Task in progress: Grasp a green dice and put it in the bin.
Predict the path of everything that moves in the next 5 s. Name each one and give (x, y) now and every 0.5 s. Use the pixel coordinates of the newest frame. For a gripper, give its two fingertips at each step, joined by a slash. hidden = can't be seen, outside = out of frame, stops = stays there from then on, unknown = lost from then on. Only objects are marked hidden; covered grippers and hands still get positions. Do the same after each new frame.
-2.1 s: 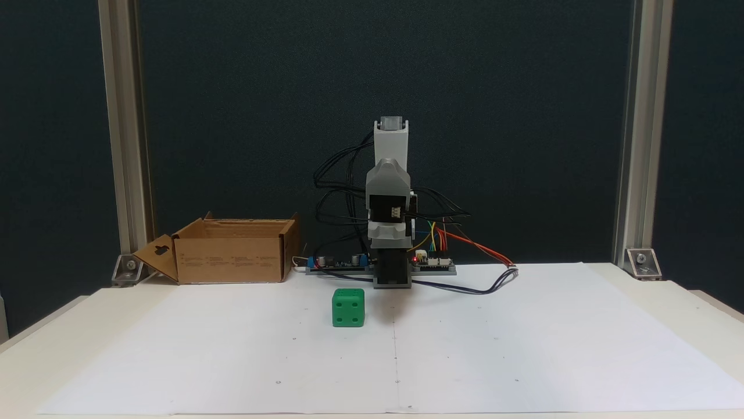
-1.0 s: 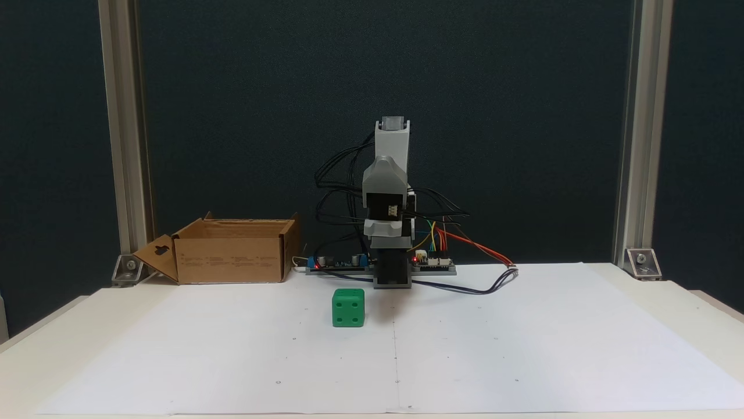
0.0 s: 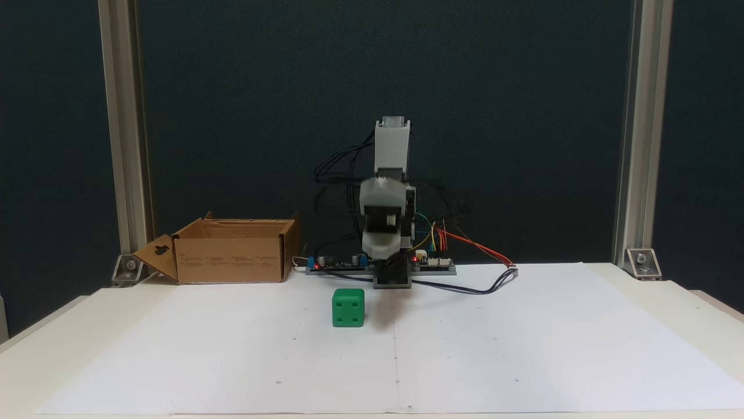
grey robot gripper: (380, 182)/(379, 256) (366, 201)/(370, 253) (349, 231)/(364, 246) (347, 233)/(358, 236) (342, 237)/(352, 233) (343, 247)/(352, 239) (346, 265)/(354, 256) (349, 284)/(355, 273) (348, 294)/(355, 281) (345, 302)/(354, 288) (343, 310)/(352, 296)

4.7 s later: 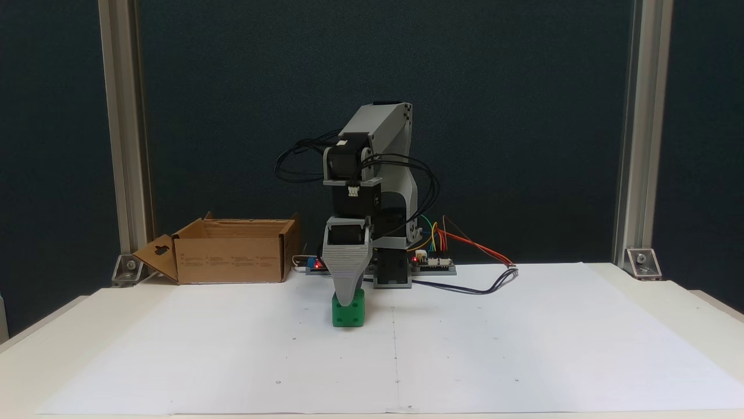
green dice: (349, 307) (349, 307) (349, 307) (349, 307) (343, 274) (336, 241) (316, 212) (239, 204) (244, 226) hidden hidden
grey robot gripper: (344, 305)/(353, 291) (342, 313)/(352, 299) (340, 322)/(350, 306) (338, 331)/(349, 314) (330, 295)/(344, 281) (322, 259)/(339, 249) (298, 227)/(321, 221) (215, 210)/(252, 215) (223, 232)/(260, 231) (199, 206)/(241, 221) (202, 158)/(243, 199)

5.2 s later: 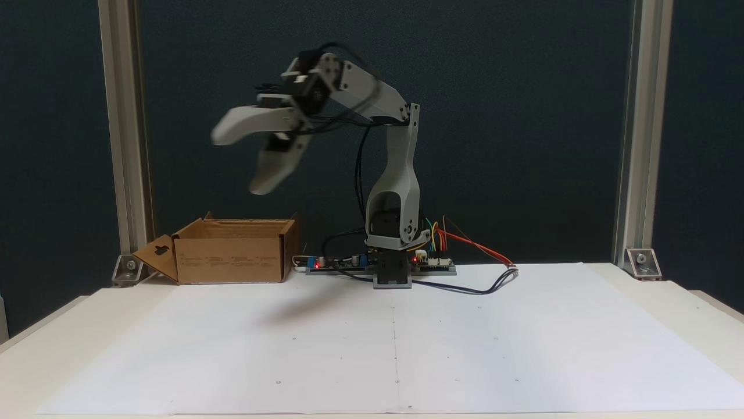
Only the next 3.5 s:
grey robot gripper: (215, 141)/(255, 192) (330, 163)/(341, 220) (398, 152)/(393, 216) (396, 151)/(395, 161) (394, 166)/(394, 173) (390, 174)/(390, 182) (392, 157)/(392, 164) (398, 157)/(398, 164)

